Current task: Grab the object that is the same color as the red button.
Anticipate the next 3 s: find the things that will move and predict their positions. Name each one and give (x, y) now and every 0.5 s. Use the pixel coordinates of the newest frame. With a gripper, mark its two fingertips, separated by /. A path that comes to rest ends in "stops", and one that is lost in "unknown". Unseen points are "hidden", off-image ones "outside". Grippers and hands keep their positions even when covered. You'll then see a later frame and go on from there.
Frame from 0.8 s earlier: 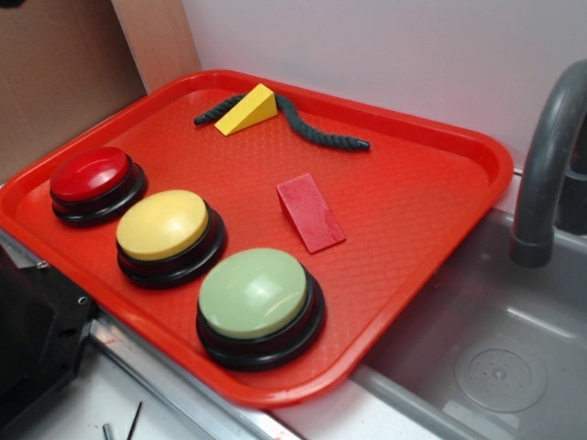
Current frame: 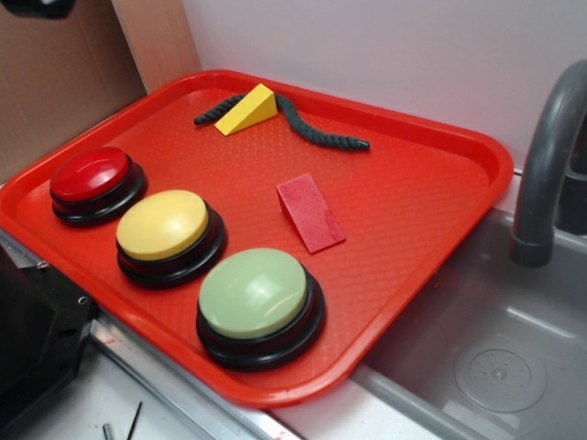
red wedge block: (309, 213) (309, 213) (309, 213) (309, 213) (308, 214) (300, 200) (279, 151)
robot's right gripper: outside/(52, 9) (96, 66)/(184, 48) (202, 139)/(281, 109) (255, 202)/(326, 177) (287, 217)/(347, 197) (278, 216)/(330, 197) (253, 109)/(314, 104)

